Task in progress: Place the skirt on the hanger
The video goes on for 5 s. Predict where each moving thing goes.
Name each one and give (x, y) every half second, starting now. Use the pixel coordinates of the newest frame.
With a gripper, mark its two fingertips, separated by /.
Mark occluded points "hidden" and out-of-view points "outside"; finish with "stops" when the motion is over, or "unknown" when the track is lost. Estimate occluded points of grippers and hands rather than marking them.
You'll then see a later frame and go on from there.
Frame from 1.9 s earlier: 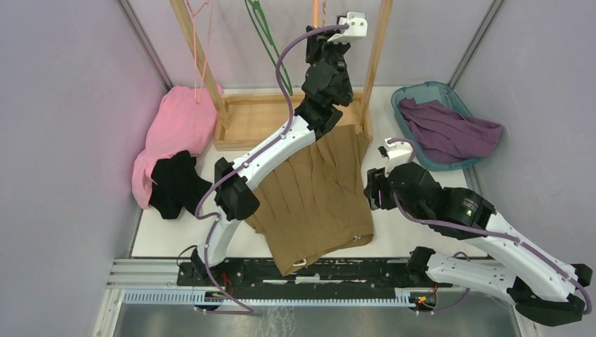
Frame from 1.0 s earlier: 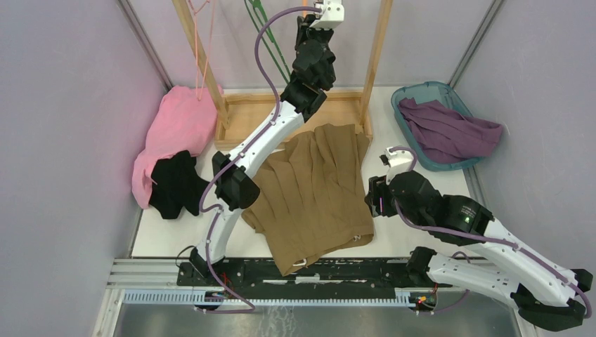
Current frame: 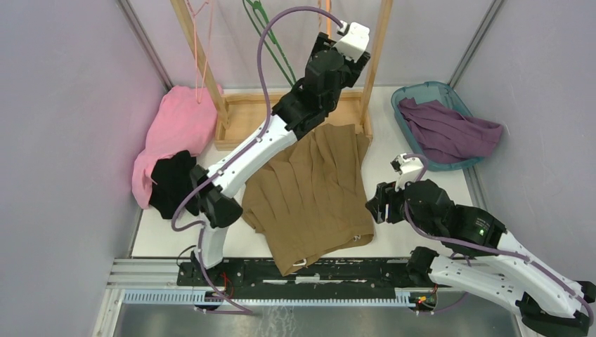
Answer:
orange wavy hanger: (326, 37) (341, 111) (319, 135) (319, 135) (318, 135) (318, 135) (313, 113) (336, 72) (339, 37) (337, 20) (336, 17)
robot's left gripper: (327, 48)/(352, 59) (301, 99)/(332, 114) (257, 108)/(292, 116) (231, 121)/(265, 123) (236, 134)/(268, 138) (236, 133)/(268, 137) (235, 133)/(267, 136) (227, 131)/(260, 134) (228, 130)/(261, 133) (233, 130)/(266, 134) (226, 128)/(260, 131)
robot's right gripper: (366, 203)/(382, 197) (362, 209)/(378, 203) (351, 204)/(368, 198) (337, 168)/(345, 170) (330, 163)/(336, 167) (327, 163)/(328, 164) (331, 148)/(331, 148) (360, 108)/(361, 107) (357, 71)/(358, 71) (352, 49)/(353, 49) (341, 58)/(350, 57)

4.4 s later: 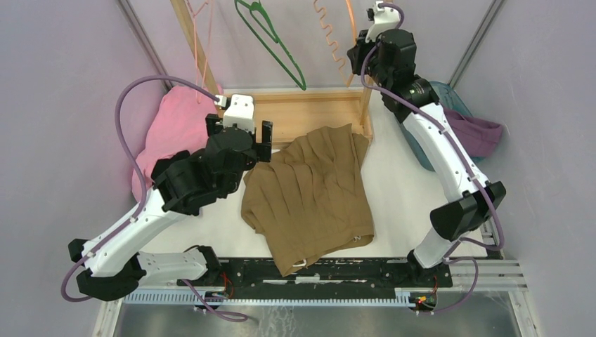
pink wire hanger: (199, 45) (199, 45) (199, 45) (199, 44) (198, 42) (193, 44) (191, 57) (205, 92) (248, 168) (269, 183) (292, 191)
orange wavy hanger: (337, 20) (336, 18) (343, 23) (343, 28) (344, 24) (346, 25) (346, 27) (345, 29) (344, 32) (339, 33) (336, 33)
robot's left gripper: (233, 130)/(266, 134) (230, 130)/(263, 133) (192, 103)/(227, 97) (166, 69)/(199, 62) (183, 56)/(197, 54) (195, 47)/(195, 47) (192, 39)/(192, 39) (201, 111)/(201, 111) (237, 175)/(237, 175) (252, 183)/(252, 183) (288, 197)/(288, 197)
robot's right gripper: (353, 50)/(355, 50) (344, 55)/(346, 55) (350, 81)/(373, 79) (366, 130)/(389, 129) (363, 136)/(384, 134) (358, 140)/(379, 138) (360, 142)/(380, 140) (363, 156)/(383, 153) (362, 196)/(370, 195) (359, 231)/(360, 231) (365, 245)/(366, 245)

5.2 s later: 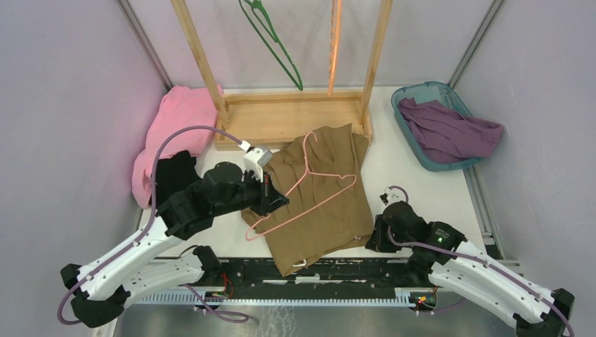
pink wire hanger: (302, 194) (305, 214) (307, 232) (300, 231) (294, 231) (297, 233) (297, 235) (295, 235) (293, 235) stops
robot's left gripper: (289, 200)/(289, 200) (296, 227)/(296, 227) (294, 240)/(294, 240) (286, 236)/(286, 236) (283, 238)/(283, 238) (287, 240)/(287, 240) (285, 243)/(285, 243) (281, 242)/(281, 242) (282, 242)/(282, 242) (283, 244)/(283, 244) (277, 244)/(277, 244)
robot's right gripper: (366, 246)/(367, 246) (359, 241)/(363, 241) (361, 235)/(366, 235) (359, 234)/(363, 234) (365, 237)/(371, 237) (360, 248)/(363, 247) (354, 244)/(358, 242) (351, 242)/(357, 241) (353, 244)/(358, 243) (356, 245)/(357, 244) (355, 231)/(355, 231)

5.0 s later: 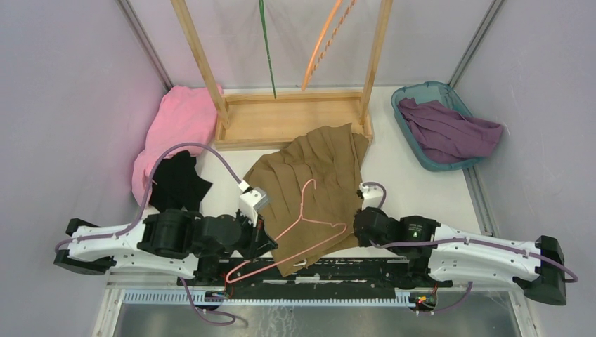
robot's right gripper: (355, 232)/(355, 232) (357, 221)/(357, 221) (349, 245)/(353, 243) (354, 245)/(360, 243) (351, 243)/(357, 241) (352, 242)/(357, 240) (354, 241)/(354, 241) (353, 229)/(353, 229) (348, 219)/(348, 219) (349, 208)/(349, 208) (348, 210)/(348, 210)

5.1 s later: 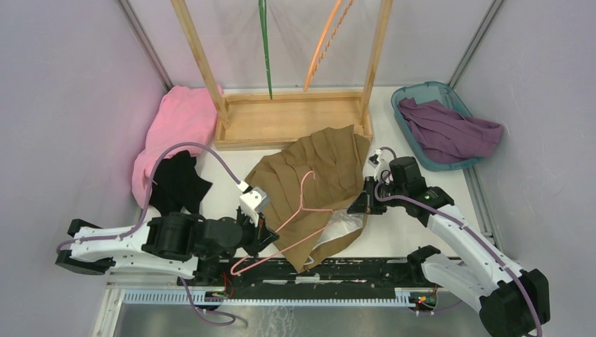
pink wire hanger: (292, 225) (294, 222) (295, 217) (295, 210) (297, 206) (299, 204) (300, 202) (300, 199) (301, 197) (299, 193) (298, 192)
robot's left gripper: (278, 235)/(278, 235) (283, 234)/(283, 234) (281, 228)/(281, 228) (279, 223)/(279, 223) (285, 218)/(285, 218) (283, 218)/(283, 218) (284, 216)/(284, 216) (282, 210)/(282, 210) stops
robot's right gripper: (348, 211)/(348, 211) (351, 205)/(351, 205) (349, 195)/(349, 195) (351, 179)/(351, 179) (353, 163)/(353, 163) (354, 156)/(354, 156) stops

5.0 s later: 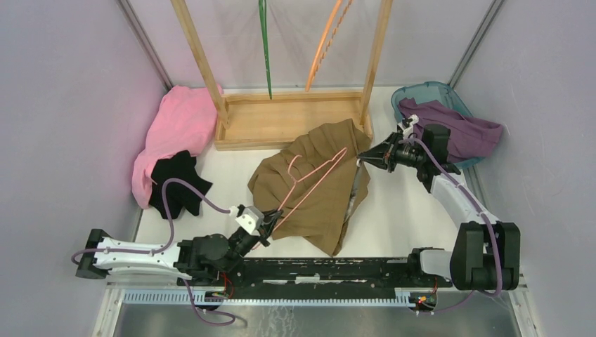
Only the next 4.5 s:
pink wire hanger: (298, 193) (300, 200) (302, 208) (306, 215) (310, 222) (312, 223) (314, 229) (314, 238) (309, 246) (308, 249)
robot's left gripper: (283, 209)/(283, 209) (279, 206)/(279, 206) (282, 217)/(282, 217) (290, 227)/(290, 227) (291, 232)/(291, 232) (293, 234)/(293, 234) (290, 232)/(290, 232) (293, 225)/(304, 237) (295, 215)/(309, 227) (302, 214)/(308, 221)
robot's right gripper: (359, 156)/(359, 156) (357, 205)/(357, 205) (362, 200)/(372, 202) (364, 190)/(376, 189) (341, 195)/(349, 189) (331, 206)/(336, 196) (324, 218)/(324, 218) (324, 222)/(324, 222) (316, 231)/(316, 231) (314, 232)/(314, 232)

